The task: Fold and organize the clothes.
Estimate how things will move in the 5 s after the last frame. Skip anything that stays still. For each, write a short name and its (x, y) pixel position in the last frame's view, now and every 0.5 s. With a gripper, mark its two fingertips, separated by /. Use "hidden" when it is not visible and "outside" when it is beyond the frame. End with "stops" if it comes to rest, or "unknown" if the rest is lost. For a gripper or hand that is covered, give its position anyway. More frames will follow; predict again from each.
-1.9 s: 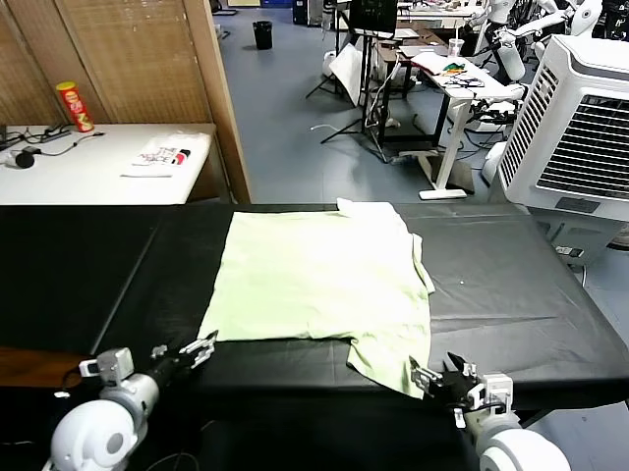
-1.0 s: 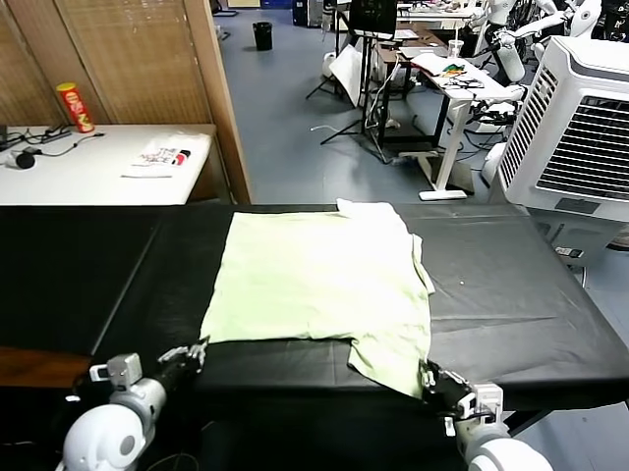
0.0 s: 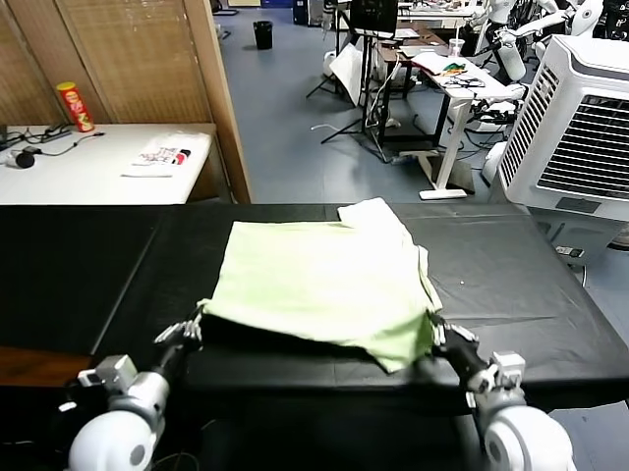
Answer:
light green shirt: (325, 284) (323, 269) (322, 264) (322, 264) (322, 264) (323, 270) (323, 290) (320, 309) stops
robot's left gripper: (204, 299)/(207, 298) (203, 285)/(206, 284) (195, 283)/(212, 281) (191, 304)/(225, 300) (200, 305)/(216, 302) (203, 316)/(206, 316) (191, 348)/(194, 348) (167, 370)/(191, 368) (167, 324)/(206, 321) (197, 261)/(229, 256) (204, 261)/(235, 256)
robot's right gripper: (422, 278)/(419, 279) (416, 263)/(413, 264) (435, 272)/(413, 274) (435, 301)/(403, 307) (421, 305)/(411, 307) (429, 317)/(426, 318) (431, 358)/(428, 359) (447, 365)/(424, 372) (472, 288)/(432, 295) (432, 240)/(399, 244) (415, 240)/(385, 244)

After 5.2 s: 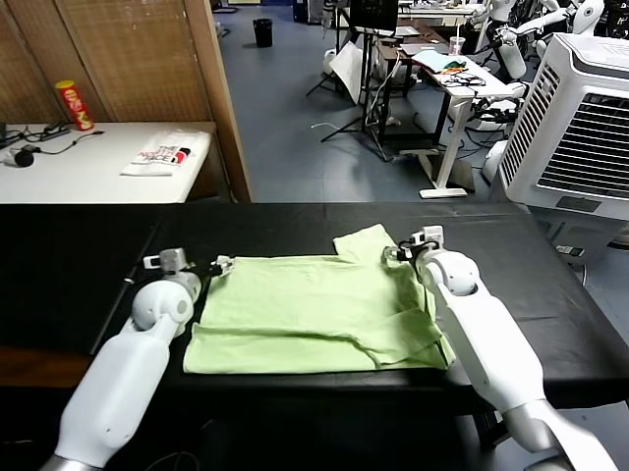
light green shirt: (320, 312) (321, 312) (323, 309) (323, 309) (321, 316) (321, 326) (322, 331) (322, 332) (322, 332) (322, 332) (321, 321)
robot's left gripper: (206, 261)/(236, 256) (224, 259)/(227, 258) (221, 251)/(224, 251) (210, 262)/(212, 262) (193, 276)/(196, 276) (187, 298)/(190, 298) (192, 337)/(196, 337) (174, 320)/(211, 321) (187, 302)/(221, 298) (207, 303)/(220, 302) (213, 289)/(215, 289)
robot's right gripper: (409, 240)/(380, 243) (394, 242)/(391, 242) (402, 230)/(400, 230) (412, 246)/(410, 246) (423, 267)/(420, 268) (432, 306)/(429, 307) (425, 313)/(421, 315) (460, 285)/(423, 292) (433, 281)/(401, 288) (417, 284)/(401, 287) (419, 271)/(416, 272)

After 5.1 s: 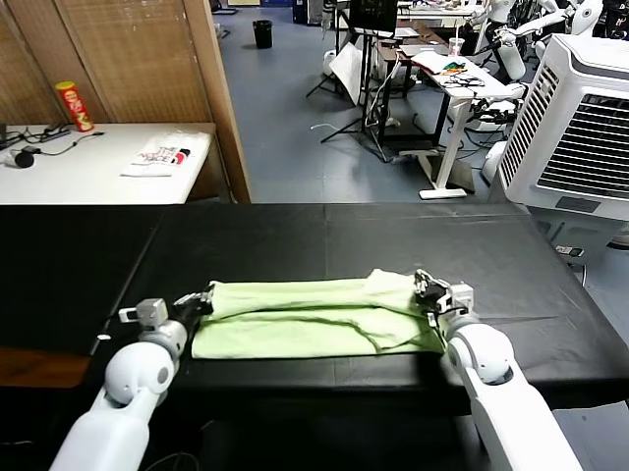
light green shirt: (320, 317) (323, 307) (323, 307) (324, 308) (311, 307) (255, 303) (272, 300) (289, 300) (292, 300) stops
robot's left gripper: (214, 284)/(217, 284) (206, 268)/(229, 267) (198, 288)/(230, 285) (211, 308)/(232, 304) (208, 305)/(211, 305) (135, 284)/(139, 284) (244, 280)/(248, 281) (301, 289)/(305, 289) (306, 283)/(309, 283) (315, 285)/(326, 284) (274, 273)/(304, 266)
robot's right gripper: (419, 268)/(416, 268) (437, 266)/(414, 269) (449, 275)/(413, 280) (447, 273)/(410, 279) (451, 272)/(414, 278) (450, 276)/(412, 282) (460, 280)/(422, 285) (465, 284)/(426, 289) (459, 285)/(420, 290) (451, 285)/(414, 291) (392, 280)/(359, 293)

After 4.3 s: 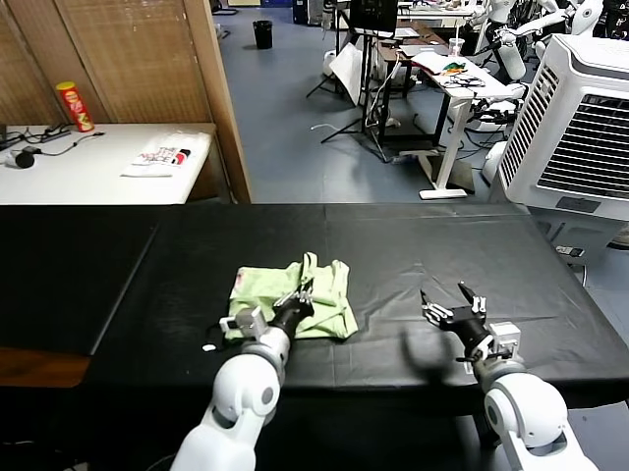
light green shirt: (293, 300) (294, 301) (296, 301) (297, 301) (298, 301) (300, 301) (284, 302) (212, 304) (164, 293) (215, 300) (256, 312)
robot's left gripper: (313, 286)/(316, 285) (304, 281)/(333, 272) (224, 286)/(257, 279) (215, 300)/(246, 291) (233, 303)/(256, 288) (244, 303)/(255, 294) (241, 296)/(243, 294) (155, 290)/(159, 290) (134, 252)/(139, 252) (276, 285)/(280, 285) (279, 282)/(317, 288)
robot's right gripper: (457, 285)/(419, 290) (427, 283)/(392, 291) (352, 274)/(321, 291) (356, 263)/(324, 276) (376, 255)/(341, 264) (377, 254)/(342, 262) (399, 263)/(363, 271) (414, 276)/(377, 283) (413, 280)/(377, 287) (424, 290)/(387, 296) (393, 301)/(359, 305)

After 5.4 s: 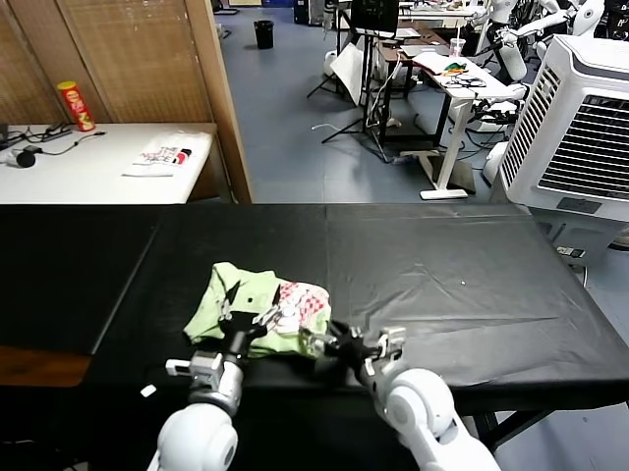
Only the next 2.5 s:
light green shirt: (258, 313) (261, 312) (302, 318) (313, 318) stops
robot's left gripper: (243, 287)/(283, 291) (232, 292)/(272, 295) (218, 296)/(257, 297) (214, 310)/(252, 309) (210, 325)/(249, 326) (208, 335)/(247, 335)
robot's right gripper: (334, 322)/(302, 326) (329, 331)/(309, 335) (360, 323)/(357, 323) (403, 308)/(377, 315) (415, 340)/(378, 347) (420, 337)/(382, 345)

